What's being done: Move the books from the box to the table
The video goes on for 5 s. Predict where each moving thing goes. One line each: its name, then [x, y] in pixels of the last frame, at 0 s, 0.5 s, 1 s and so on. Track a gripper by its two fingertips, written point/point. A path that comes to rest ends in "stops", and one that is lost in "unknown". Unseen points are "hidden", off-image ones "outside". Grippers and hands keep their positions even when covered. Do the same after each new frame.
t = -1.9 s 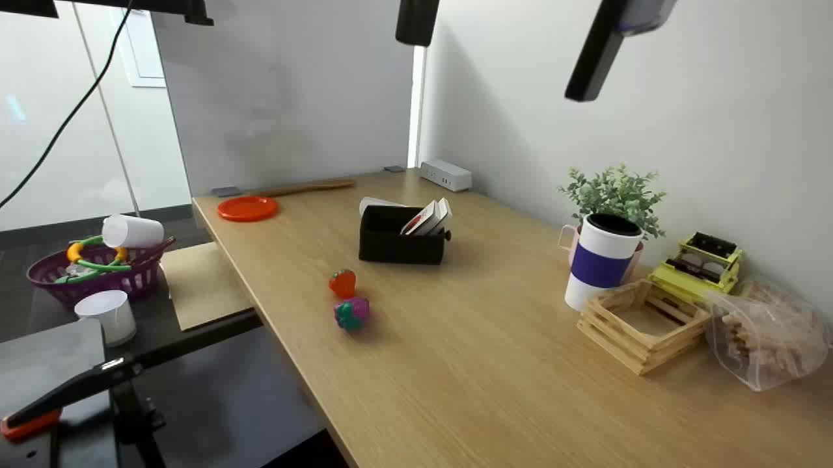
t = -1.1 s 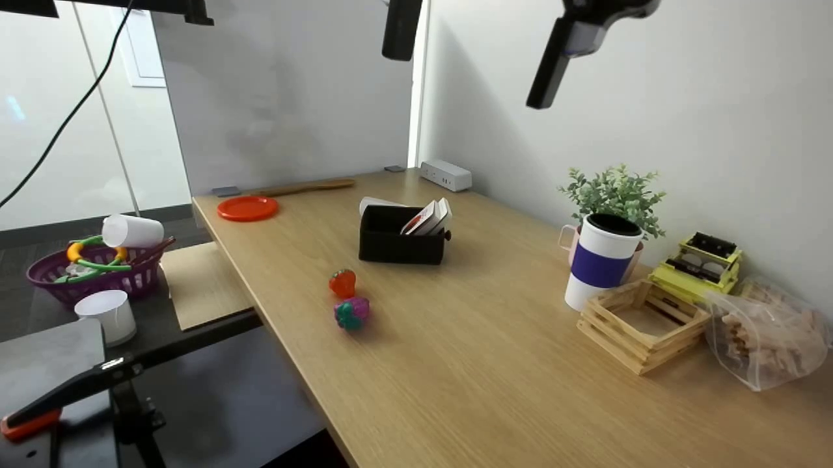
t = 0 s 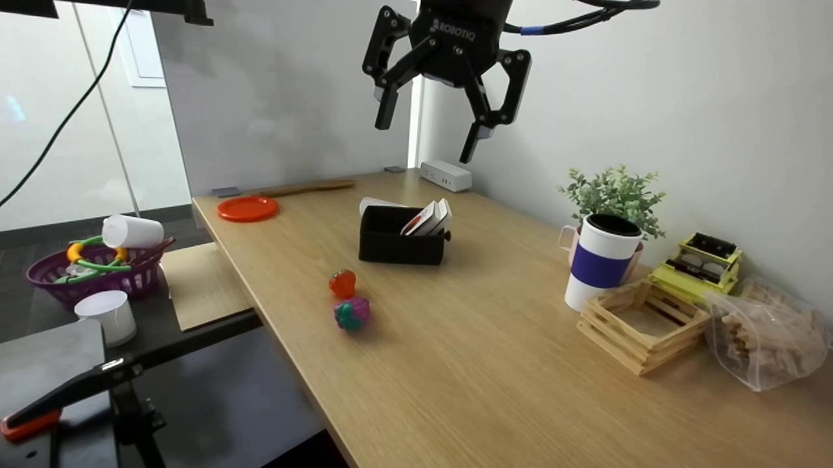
gripper: [461, 160]/[385, 130] [458, 157]/[382, 128] [455, 144]/[386, 122] [443, 145]/[388, 125] [437, 155]/[393, 134] [426, 168]/[386, 146] [429, 194]/[391, 172] [433, 200]/[394, 179] [430, 203]/[392, 181] [428, 212]/[390, 190] [433, 215]/[396, 195]

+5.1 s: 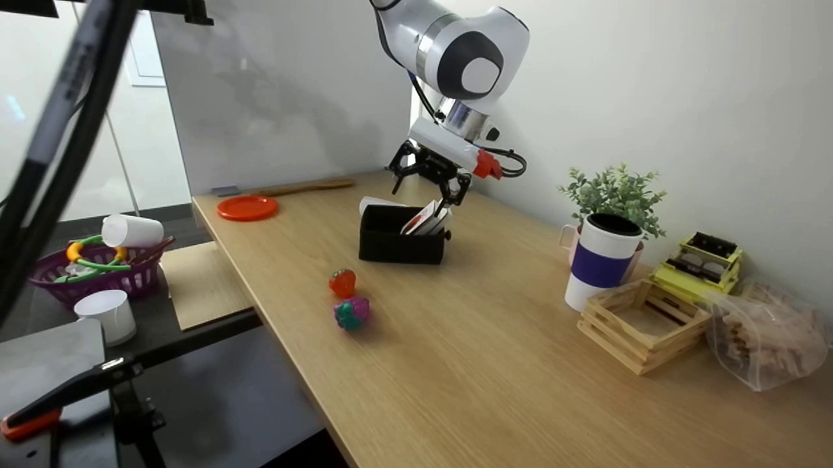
gripper: [434, 214]/[396, 194] [435, 213]/[398, 193] [435, 218]/[397, 198] [436, 220]/[399, 199] [437, 218]/[400, 198] [442, 221]/[404, 200] [443, 223]/[405, 202] [434, 230]/[399, 208] [430, 231]/[401, 213] [420, 226]/[411, 220] [416, 220]/[411, 217]

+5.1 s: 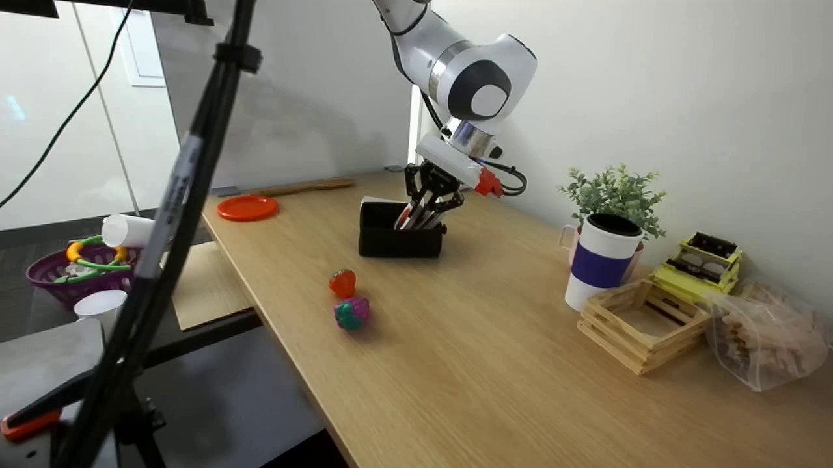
white book with red picture: [411, 217] [415, 208] [419, 200] [428, 191] [441, 182] [450, 178] [452, 195] [458, 217] [466, 227] [478, 235] [488, 235]
gripper: [416, 220]/[411, 217] [417, 215]/[412, 212] [422, 199]/[417, 196] [435, 187]/[429, 184] [450, 175]/[444, 173] [457, 171]/[450, 169] [459, 193]/[452, 191] [461, 214]/[455, 211] [470, 225]/[464, 222] [482, 233]/[475, 231] [490, 232]/[484, 230]

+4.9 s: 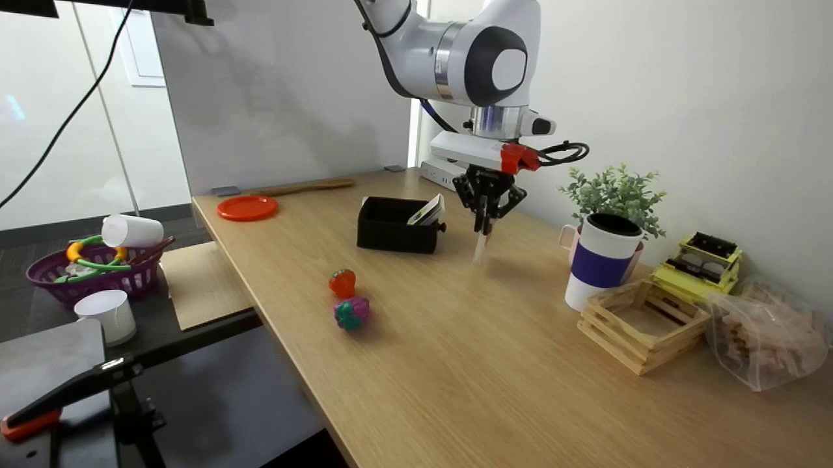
white book with red picture: [484, 234] [496, 237] [498, 238] stops
gripper: [485, 233]/[479, 231] [497, 236]/[491, 234] [499, 238]/[493, 236] [499, 240]/[493, 238] [503, 242]/[491, 239] [515, 242]/[482, 232] [510, 229]/[472, 216] [491, 200]/[459, 187] [470, 191]/[437, 177] [452, 189]/[417, 170] [438, 202]/[403, 178]

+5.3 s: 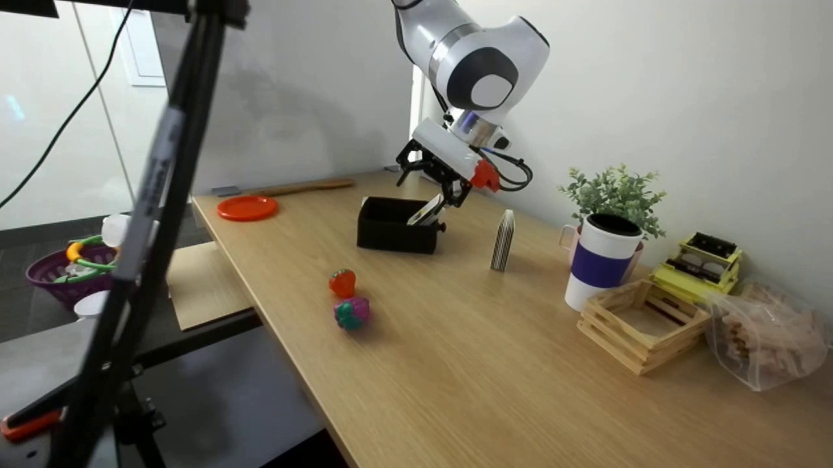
white book with yellow picture: [426, 214] [426, 214] [426, 214] [426, 214] [426, 214] [426, 214] [427, 212] [430, 208] [433, 205] [438, 200] [448, 192]
black box: [398, 225] [398, 225] [399, 225] [399, 225] [400, 225] [400, 225] [400, 225] [403, 224] [407, 224] [411, 222] [416, 220]
gripper: [435, 212]/[401, 186] [439, 215]/[405, 193] [444, 212]/[409, 193] [452, 212]/[416, 195] [454, 214]/[419, 196] [451, 219]/[417, 201] [445, 219]/[422, 207] [436, 214]/[428, 210] [436, 208]/[431, 205] [437, 203]/[431, 201] [448, 187]/[442, 184]

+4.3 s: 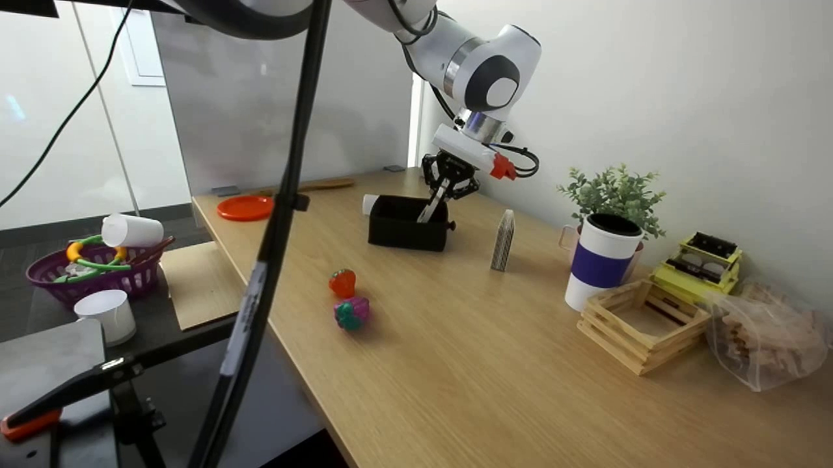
white book with yellow picture: [433, 204] [443, 196] [453, 187] [455, 192] [455, 200] [458, 214] [465, 234] [470, 246] [474, 242] stops
gripper: [436, 208]/[431, 205] [441, 194]/[435, 192] [458, 180]/[453, 178] [466, 177]/[460, 175] [461, 186]/[455, 184] [454, 201]/[448, 199] [466, 230]/[460, 228] [468, 237]/[462, 235] [471, 234]/[465, 232] [478, 226]/[472, 225] [479, 231]/[473, 229]

